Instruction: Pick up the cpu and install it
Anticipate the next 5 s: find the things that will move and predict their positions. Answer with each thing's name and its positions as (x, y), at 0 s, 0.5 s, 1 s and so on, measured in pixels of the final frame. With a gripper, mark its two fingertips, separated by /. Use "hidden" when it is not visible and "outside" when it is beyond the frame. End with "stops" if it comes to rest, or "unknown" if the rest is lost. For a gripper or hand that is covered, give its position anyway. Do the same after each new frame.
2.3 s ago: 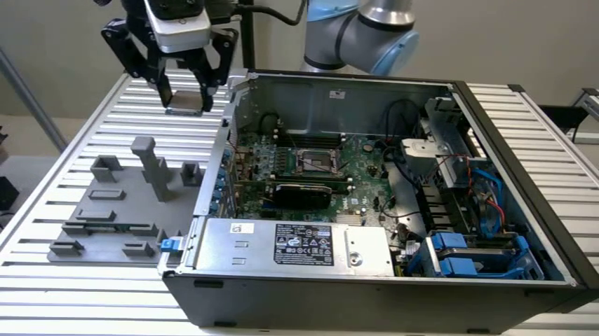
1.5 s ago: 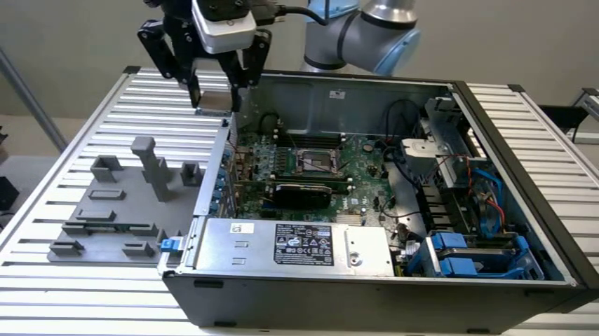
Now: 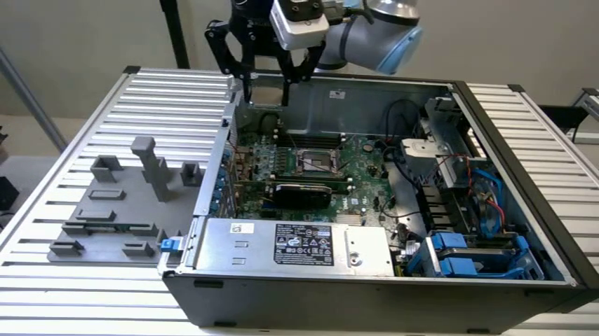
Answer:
square silver CPU: (267, 97) (279, 96) (292, 94) (304, 93) (317, 93) (323, 94) (327, 96) stops
gripper: (283, 104)/(251, 102) (295, 102)/(264, 100) (307, 100)/(277, 98) (319, 99)/(289, 97) (330, 99)/(302, 97) (340, 99)/(312, 96) (343, 100)/(316, 98) stops

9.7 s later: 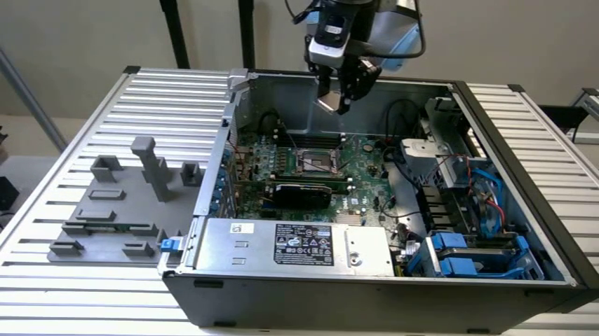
square silver CPU: (330, 103) (330, 104) (330, 105) (330, 107) (330, 108) (330, 110) (330, 112) (329, 115) (328, 118) (327, 122) (325, 126)
gripper: (342, 113)/(324, 99) (341, 114)/(325, 100) (340, 116)/(326, 101) (339, 118)/(327, 102) (338, 119)/(328, 104) (337, 122)/(329, 106) (333, 125)/(327, 109) (330, 127)/(325, 111) (327, 130)/(323, 114) (325, 133)/(322, 118) (322, 137)/(320, 121)

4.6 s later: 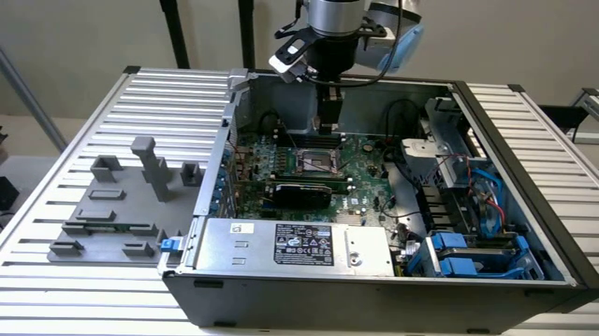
square silver CPU: (327, 122) (325, 127) (323, 131) (323, 136) (322, 140) (321, 144) (320, 147) (320, 150) (319, 153) stops
gripper: (325, 134)/(322, 118) (321, 138)/(320, 122) (320, 143)/(320, 127) (320, 147)/(320, 131) (321, 151)/(320, 135) (321, 154)/(320, 138) (321, 158)/(320, 142) (320, 161)/(319, 145) (319, 164)/(318, 148) stops

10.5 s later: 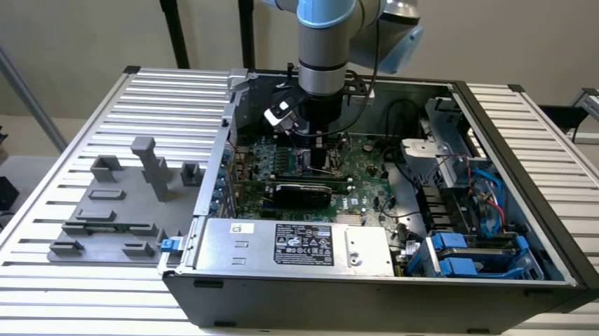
gripper: (316, 172)/(316, 154) (316, 172)/(316, 154) (317, 169)/(317, 151) (318, 163)/(318, 146) (318, 156)/(318, 147) (318, 152)/(318, 149) (318, 150)/(318, 150) (318, 150)/(318, 150) (318, 150)/(318, 150) (319, 150)/(319, 150) (324, 147)/(324, 147)

